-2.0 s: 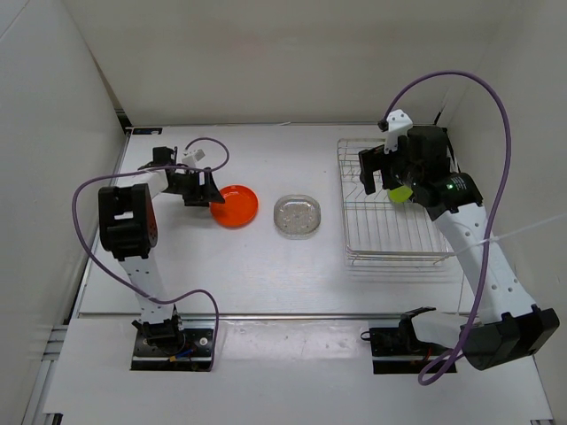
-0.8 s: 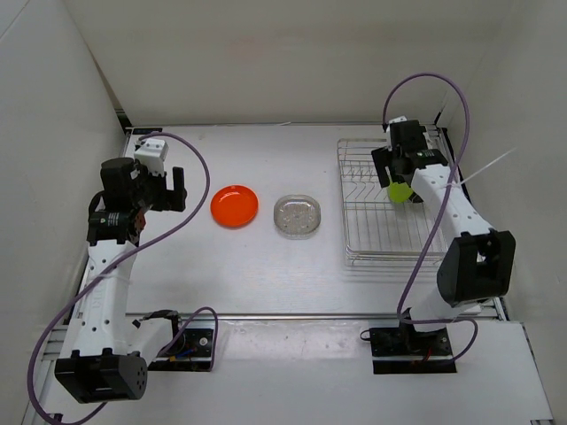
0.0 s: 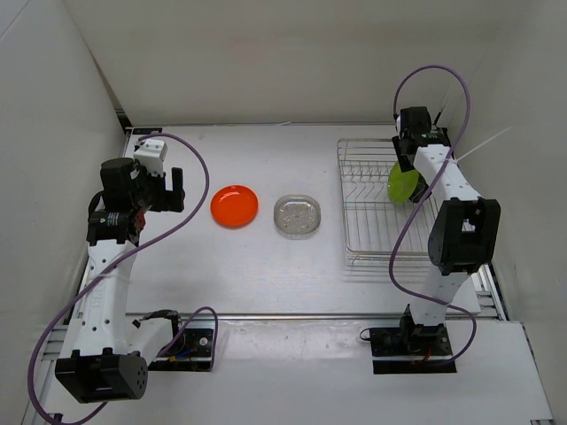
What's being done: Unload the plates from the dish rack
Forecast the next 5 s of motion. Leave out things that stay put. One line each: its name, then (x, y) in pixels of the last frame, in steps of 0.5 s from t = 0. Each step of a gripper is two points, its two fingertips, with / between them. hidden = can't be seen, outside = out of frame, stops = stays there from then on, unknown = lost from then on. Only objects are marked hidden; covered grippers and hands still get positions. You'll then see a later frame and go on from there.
green plate: (402, 182) (402, 182) (406, 182) (422, 167) (384, 180) (342, 192) (330, 190) (326, 189) (270, 192) (238, 193) (232, 192)
robot's left gripper: (151, 188)/(183, 193) (151, 188)/(183, 192) (151, 188)/(183, 192) (156, 178)/(188, 182) (229, 158)/(250, 167) (294, 174)/(309, 186) (306, 180)/(312, 185) (307, 182)/(308, 183) (257, 196)/(257, 196) (217, 199)/(218, 199) (213, 195)/(214, 195)
robot's right gripper: (413, 168)/(426, 164) (416, 168)/(419, 167) (422, 168)/(422, 168) (447, 153)/(447, 153) (414, 152)/(414, 152) (360, 174)/(360, 174) (348, 173)/(348, 173) (346, 174)/(350, 171) (342, 182)/(368, 166) (354, 186)/(383, 169) (355, 190)/(383, 172)

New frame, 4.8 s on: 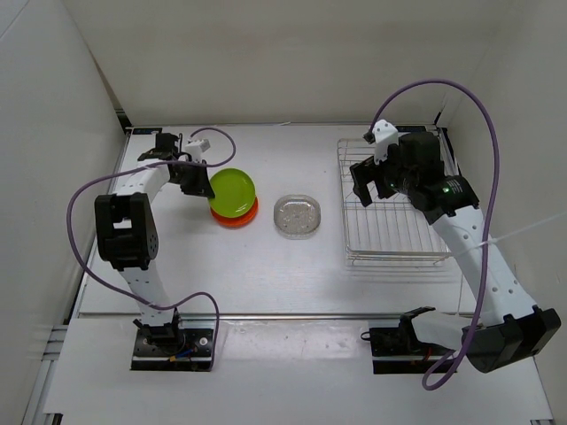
green plate: (231, 192) (232, 191) (234, 198) (237, 203) stops
black plate: hidden hidden hidden hidden (422, 180) (422, 180) (422, 180) (422, 180) (424, 179) (445, 161) (406, 152)
robot's left gripper: (213, 196)/(214, 196) (214, 195)/(215, 195) (215, 202)/(220, 201) (206, 195)/(223, 196) (191, 182)/(215, 186) (167, 189)/(197, 195) (167, 191)/(196, 197) (167, 191)/(196, 196) (167, 191)/(196, 196) (165, 184)/(195, 189) (229, 153)/(252, 166)
robot's right gripper: (354, 189)/(383, 172) (355, 189)/(384, 171) (357, 188)/(385, 170) (357, 189)/(386, 171) (391, 179)/(424, 170) (423, 166)/(452, 162) (430, 171)/(445, 168) (436, 168)/(438, 168) (437, 168)/(437, 168) (463, 146)/(464, 146) (419, 140)/(420, 140)

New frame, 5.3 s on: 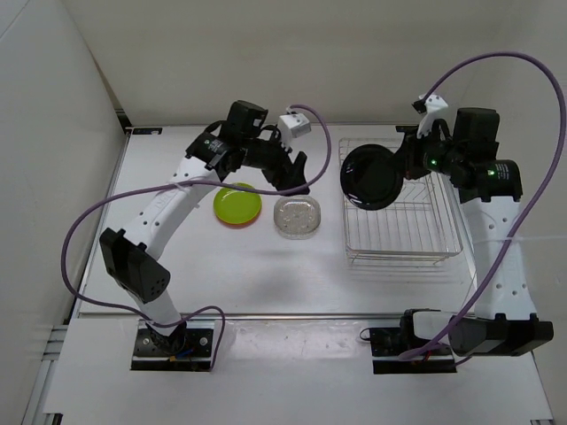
black plate: (372, 177) (349, 197) (349, 197) (311, 198) (230, 172) (231, 185) (235, 193) (235, 200) stops
robot's left gripper: (294, 169)/(308, 189) (319, 172)/(331, 191) (330, 184)/(331, 184) (300, 188)/(301, 189) (210, 171)/(210, 172) (213, 187)/(214, 187) (217, 194)/(218, 194) (216, 198)/(220, 197) (208, 198)/(227, 194) (170, 181)/(197, 179) (136, 187)/(168, 183)
robot's right gripper: (387, 161)/(388, 161) (362, 179)/(363, 179) (361, 180)/(361, 179) (366, 179)/(395, 169) (382, 180)/(415, 172) (380, 180)/(414, 173) (379, 181)/(412, 173) (378, 181)/(411, 173) (378, 181)/(411, 173) (398, 178)/(433, 175) (434, 177)/(469, 181)

